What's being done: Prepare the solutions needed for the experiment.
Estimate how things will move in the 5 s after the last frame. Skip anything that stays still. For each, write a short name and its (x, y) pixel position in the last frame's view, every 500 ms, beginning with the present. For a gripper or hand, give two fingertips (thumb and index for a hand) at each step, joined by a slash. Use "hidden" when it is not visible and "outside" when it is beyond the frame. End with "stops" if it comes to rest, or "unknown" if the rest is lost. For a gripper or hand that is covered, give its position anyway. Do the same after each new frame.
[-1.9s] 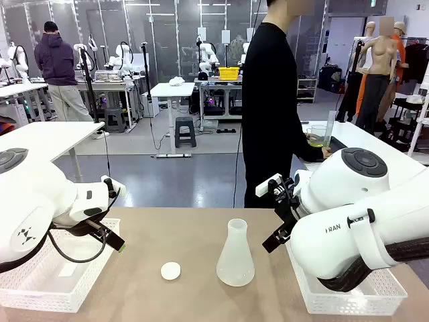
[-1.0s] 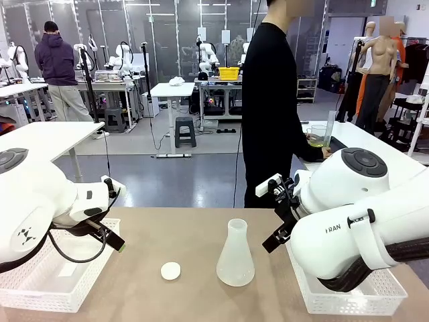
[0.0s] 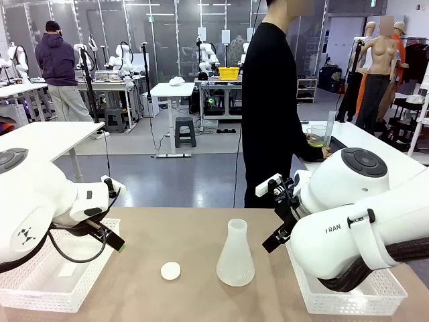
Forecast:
plastic graduated cylinder: (329, 131) (329, 131) (329, 131) (329, 131) (329, 131) (330, 131) (330, 131) hidden (313, 127) (286, 130) (248, 134)
clear plastic beaker: (317, 136) (317, 136) (317, 136) (317, 136) (317, 136) (317, 136) hidden (319, 135) (320, 133) (310, 133) (282, 138)
hand on the left: (330, 148)/(331, 154) (330, 148)/(331, 154) (330, 148)/(331, 154) (330, 148)/(331, 154) (330, 148)/(331, 153) (330, 146)/(331, 151) (329, 143)/(330, 148) (327, 140)/(329, 145) (319, 135)/(319, 140) (289, 136)/(288, 143) (251, 140)/(251, 150)
hand on the right: (311, 135)/(318, 138) (311, 135)/(318, 138) (311, 135)/(318, 138) (311, 134)/(318, 136) (311, 129)/(316, 133) (313, 124)/(315, 130) (313, 125)/(316, 131) (314, 125)/(317, 131) (314, 122)/(319, 128) (306, 122)/(311, 126) (282, 125)/(288, 130)
robot's left gripper: (122, 248)/(100, 234) (111, 230)/(89, 214) (111, 226)/(89, 210) (121, 220)/(96, 212) (128, 215)/(104, 212) (137, 207)/(115, 214) (138, 203)/(119, 214) (133, 183)/(123, 206) (116, 172)/(119, 202) (106, 165)/(115, 198) (107, 164)/(116, 197)
robot's right gripper: (290, 231)/(267, 248) (300, 203)/(276, 221) (303, 196)/(276, 213) (295, 197)/(267, 207) (289, 197)/(260, 203) (277, 200)/(250, 196) (272, 201)/(246, 194) (273, 203)/(249, 189) (263, 205)/(250, 177) (257, 198)/(257, 164) (251, 202)/(255, 168)

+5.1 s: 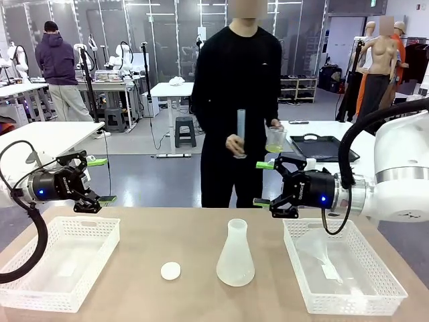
plastic graduated cylinder: (241, 134) (224, 142) (208, 151) (191, 159) (184, 166) (178, 173) (168, 177) (163, 178) (167, 178) (173, 178) (178, 178)
clear plastic beaker: (276, 140) (261, 150) (247, 161) (233, 171) (235, 177) (236, 183) (231, 184) (227, 180) (224, 183) (222, 187) (225, 189)
hand on the left: (243, 140)/(243, 151) (228, 149)/(226, 161) (212, 157)/(209, 172) (197, 166)/(192, 182) (191, 172)/(186, 189) (185, 179)/(181, 197) (176, 182)/(172, 202) (171, 184)/(168, 203) (175, 184)/(172, 203) (180, 184)/(177, 203) (186, 185)/(182, 203)
hand on the right: (277, 125)/(283, 131) (264, 135)/(270, 144) (251, 144)/(258, 157) (238, 154)/(245, 170) (239, 159)/(247, 175) (241, 164)/(249, 180) (234, 164)/(242, 178) (228, 160)/(237, 173) (227, 162)/(235, 176) (227, 165)/(234, 181) (231, 168)/(238, 184)
robot's right gripper: (253, 200)/(256, 166) (258, 209)/(250, 181) (292, 196)/(274, 185) (283, 200)/(266, 185) (310, 204)/(299, 207) (314, 200)/(305, 206) (309, 195)/(316, 210) (306, 191)/(319, 208) (306, 192)/(319, 209) (308, 212)/(323, 225) (311, 224)/(327, 233)

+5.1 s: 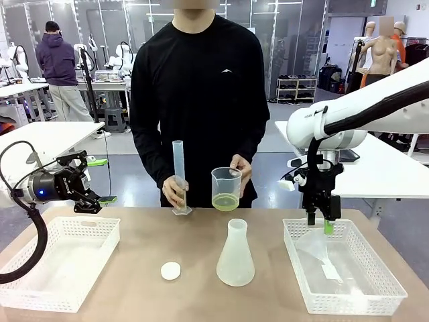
clear plastic funnel: (317, 250) (317, 250) (317, 250) (317, 250) (320, 250) (320, 235) (323, 199) (332, 170) (333, 164) (331, 165) (304, 159)
robot's right gripper: (311, 225)/(327, 233) (312, 231)/(328, 236) (316, 237)/(329, 239) (322, 242)/(327, 243) (324, 242)/(325, 242) (324, 234)/(324, 234) (325, 193)/(326, 193) (336, 163)/(336, 164) (337, 163)/(337, 164) (335, 164)/(336, 165) (318, 159)/(319, 160)

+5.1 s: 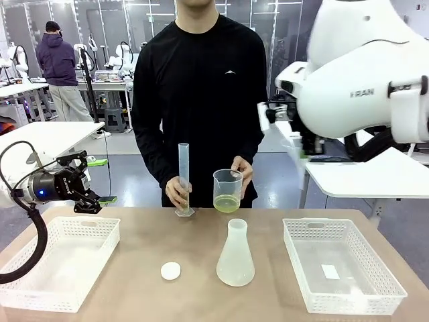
clear plastic funnel: (299, 158) (275, 159) (251, 160) (231, 161) (231, 163) (231, 174) (231, 183) (231, 191) (233, 200) (233, 211) (234, 218)
robot's right gripper: (306, 156)/(306, 157) (255, 147)/(256, 148) (242, 152)/(242, 154) (242, 162)/(243, 163) (242, 162)/(243, 163) (243, 176)/(243, 177) (240, 184)/(241, 185) (241, 191)/(241, 193) (242, 200)/(243, 201) (240, 212)/(241, 214) (242, 223)/(242, 224)

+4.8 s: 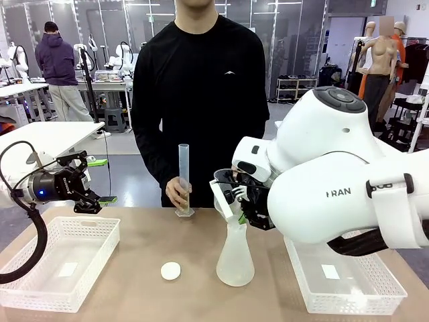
plastic graduated cylinder: (184, 180) (185, 181) (184, 181) (184, 181) (185, 181) (184, 181) (181, 182) (178, 184) (174, 186) (176, 181) (186, 181)
clear plastic beaker: (228, 191) (229, 191) (229, 191) (229, 191) (228, 191) (227, 190) (232, 189) (239, 188) (246, 187) (261, 178) (265, 171)
hand on the left: (191, 187)/(187, 203) (192, 187)/(188, 204) (192, 187)/(188, 204) (192, 187)/(188, 204) (192, 187)/(188, 204) (191, 187)/(187, 203) (187, 188)/(183, 204) (183, 189)/(178, 205) (179, 191)/(173, 206) (175, 178)/(173, 196) (180, 175)/(179, 192)
hand on the right: (233, 170)/(241, 185) (234, 170)/(241, 185) (234, 170)/(241, 185) (234, 170)/(241, 185) (233, 170)/(240, 185) (232, 170)/(239, 185) (237, 169)/(245, 184) (244, 169)/(252, 182) (251, 168)/(259, 181) (260, 155)/(271, 168) (264, 146)/(276, 159)
robot's right gripper: (241, 219)/(241, 220) (241, 221)/(243, 226) (240, 216)/(249, 238) (239, 210)/(252, 239) (239, 208)/(253, 241) (239, 208)/(253, 241) (246, 201)/(258, 234) (288, 170)/(286, 199) (316, 175)/(304, 190) (313, 175)/(301, 191) (324, 199)/(316, 200)

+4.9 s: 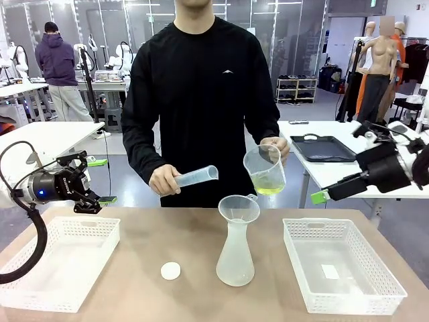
plastic graduated cylinder: (186, 180) (189, 184) (188, 184) (189, 183) (189, 181) (190, 178) (190, 174) (190, 173) (191, 172) (182, 168) (171, 174)
clear plastic beaker: (265, 170) (265, 178) (266, 178) (267, 177) (268, 176) (269, 175) (267, 174) (267, 172) (269, 168) (270, 164) (249, 190)
hand on the left: (180, 174)/(179, 192) (183, 175)/(180, 194) (184, 174)/(179, 193) (184, 173)/(179, 191) (185, 170)/(178, 188) (185, 167)/(178, 186) (186, 163)/(177, 181) (186, 162)/(178, 179) (185, 163)/(180, 181) (177, 166)/(179, 184) (179, 178)/(177, 196)
hand on the right: (263, 144)/(276, 159) (266, 155)/(277, 160) (260, 157)/(271, 160) (257, 157)/(267, 158) (254, 156)/(263, 157) (251, 154)/(262, 156) (244, 156)/(253, 157) (248, 153)/(256, 154) (258, 146)/(267, 150) (269, 140)/(280, 149) (254, 169)/(262, 178)
robot's right gripper: (322, 194)/(312, 199) (323, 212)/(325, 194) (319, 217)/(325, 191) (319, 223)/(324, 193) stops

